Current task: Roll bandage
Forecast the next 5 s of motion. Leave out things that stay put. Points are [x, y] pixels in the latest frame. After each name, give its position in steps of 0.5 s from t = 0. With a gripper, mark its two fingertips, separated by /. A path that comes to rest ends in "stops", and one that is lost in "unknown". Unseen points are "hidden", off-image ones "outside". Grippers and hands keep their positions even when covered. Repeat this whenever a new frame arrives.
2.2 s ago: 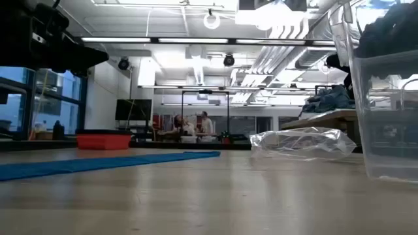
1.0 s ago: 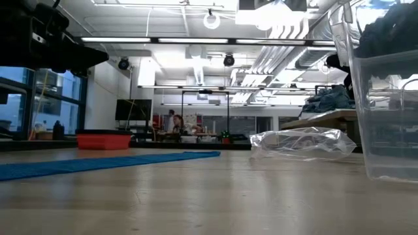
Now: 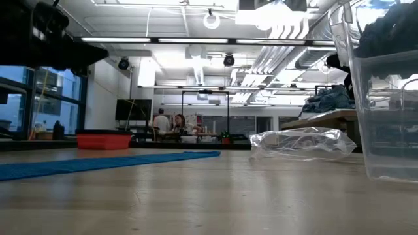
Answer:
blue bandage roll: [82, 166] [82, 166] [82, 166] [82, 166] [82, 166] [82, 166] [82, 166] [79, 166] [75, 165] [56, 108] [62, 104]
robot's left gripper: [108, 54]/[108, 54] [127, 6]/[127, 6] outside outside outside outside outside outside outside [9, 45]/[6, 43] [37, 50]/[34, 49]
robot's right gripper: [327, 62]/[327, 62] [327, 62]/[327, 62] [324, 54]/[324, 54] outside outside outside [270, 4]/[270, 4] [271, 5]/[271, 5] [268, 4]/[268, 4] [209, 73]/[209, 73] [176, 136]/[176, 136]

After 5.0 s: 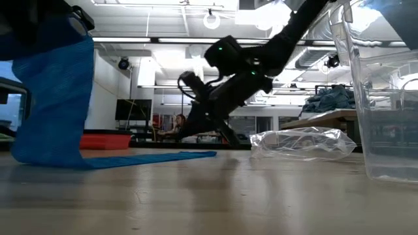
blue bandage roll: [62, 104] [71, 105] [91, 110] [110, 114] [114, 114] [119, 116] [117, 116] [115, 115] [119, 119] [127, 126] [123, 139]
clear plastic bag: [303, 144] [303, 144] [308, 144] [312, 144] [314, 144] [314, 144] [316, 143] [317, 143] [326, 143] [341, 145] [348, 146]
clear plastic bin: [388, 98] [388, 98] [388, 98] [388, 98] [388, 98] [388, 98] [388, 98] [388, 98] [391, 96] [396, 92] [401, 89]
robot's left gripper: [37, 50]/[34, 49] [52, 52]/[49, 51] [45, 54]/[43, 53] [79, 58]/[75, 57] [78, 56]/[75, 55] [76, 72]/[73, 72] [92, 85]/[89, 85] [84, 79]/[80, 79] [77, 80]/[74, 80] [85, 98]/[82, 98] [65, 117]/[60, 118]
robot's right gripper: [176, 136]/[176, 136] [198, 153]/[198, 153] [224, 154]/[224, 154] [231, 121]/[231, 121] [212, 149]/[212, 149] [236, 155]/[236, 155] [246, 139]/[246, 139] [229, 142]/[229, 142] [245, 160]/[245, 160] [276, 164]/[276, 164] [284, 151]/[284, 151]

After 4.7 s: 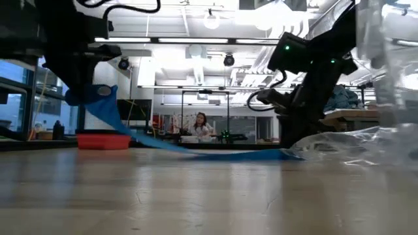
blue bandage roll: [131, 129] [118, 146] [118, 146] [125, 150] [132, 153] [159, 153] [189, 153] [185, 153] [180, 153] [172, 153] [170, 153]
robot's left gripper: [89, 100]/[85, 101] [61, 120]/[57, 120] [57, 120]/[52, 120] [57, 120]/[49, 120] [62, 116]/[37, 115] [41, 114]/[17, 111] [67, 117]/[51, 115] [103, 98]/[91, 95] [142, 126]/[137, 128] [120, 145]/[115, 148] [110, 133]/[105, 134]
robot's right gripper: [282, 158]/[282, 158] [277, 147]/[277, 147] [251, 151]/[251, 151] [252, 157]/[252, 157] [254, 158]/[254, 158] [276, 155]/[276, 155] [282, 152]/[282, 152] [280, 151]/[280, 151] [277, 149]/[277, 149] [276, 149]/[276, 149] [252, 133]/[252, 133]

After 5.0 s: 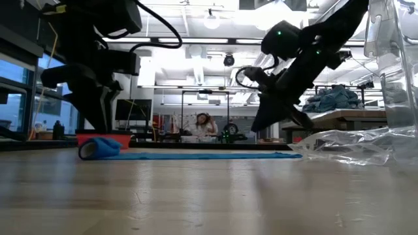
blue bandage roll: [170, 153] [166, 153] [163, 153] [161, 153] [158, 153] [152, 153] [155, 153] stops
robot's left gripper: [110, 133]/[105, 134] [121, 130]/[117, 132] [119, 142]/[114, 144] [91, 147]/[86, 150] [91, 138]/[85, 141] [68, 135]/[59, 137] [90, 115]/[84, 114] [90, 142]/[85, 144] [73, 138]/[72, 139] [87, 109]/[86, 109] [99, 138]/[99, 138]
robot's right gripper: [252, 133]/[252, 133] [240, 152]/[240, 152] [248, 161]/[248, 161] [253, 165]/[253, 165] [256, 167]/[256, 167] [258, 163]/[258, 163] [259, 162]/[259, 162] stops

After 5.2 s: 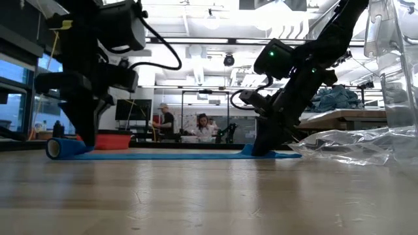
blue bandage roll: [155, 153] [156, 153] [154, 153] [152, 153] [161, 153] [179, 153] [181, 153] [198, 153] [216, 153] [219, 153] [213, 153]
clear plastic bag: [354, 146] [354, 146] [354, 146] [354, 146] [354, 146] [354, 146] [354, 146] [359, 146] [364, 146] stops
robot's left gripper: [93, 147]/[93, 147] [77, 134]/[77, 134] [109, 128]/[109, 128] [87, 147]/[87, 147] [66, 146]/[66, 146] [65, 134]/[65, 134] [114, 121]/[114, 121] [124, 134]/[124, 134] [150, 124]/[150, 124] [175, 139]/[175, 139] [154, 144]/[154, 144]
robot's right gripper: [256, 160]/[256, 160] [256, 160]/[256, 160] [256, 160]/[256, 160] [256, 160]/[256, 160] [259, 162]/[259, 162] [262, 164]/[262, 164] [262, 164]/[262, 164] [284, 161]/[284, 161] [285, 155]/[285, 155] [282, 153]/[282, 153] [282, 153]/[282, 153]

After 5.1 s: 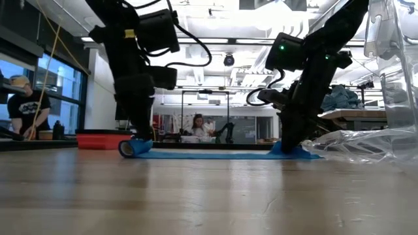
blue bandage roll: [212, 153] [202, 153] [200, 153] [207, 153] [214, 153] [219, 153] [224, 153] [220, 153] stops
robot's left gripper: [148, 141]/[148, 141] [120, 140]/[120, 140] [120, 126]/[120, 126] [116, 145]/[116, 145] [155, 120]/[155, 120] [126, 145]/[126, 145] [137, 153]/[137, 153] [165, 131]/[165, 131] [151, 116]/[151, 116] [129, 140]/[129, 140] [135, 138]/[135, 138]
robot's right gripper: [282, 153]/[282, 153] [282, 153]/[282, 153] [282, 152]/[282, 152] [282, 152]/[282, 152] [282, 152]/[282, 152] [282, 152]/[282, 152] [283, 153]/[283, 153] [286, 154]/[286, 154] [287, 150]/[287, 150] [250, 127]/[250, 127] [204, 139]/[204, 139]

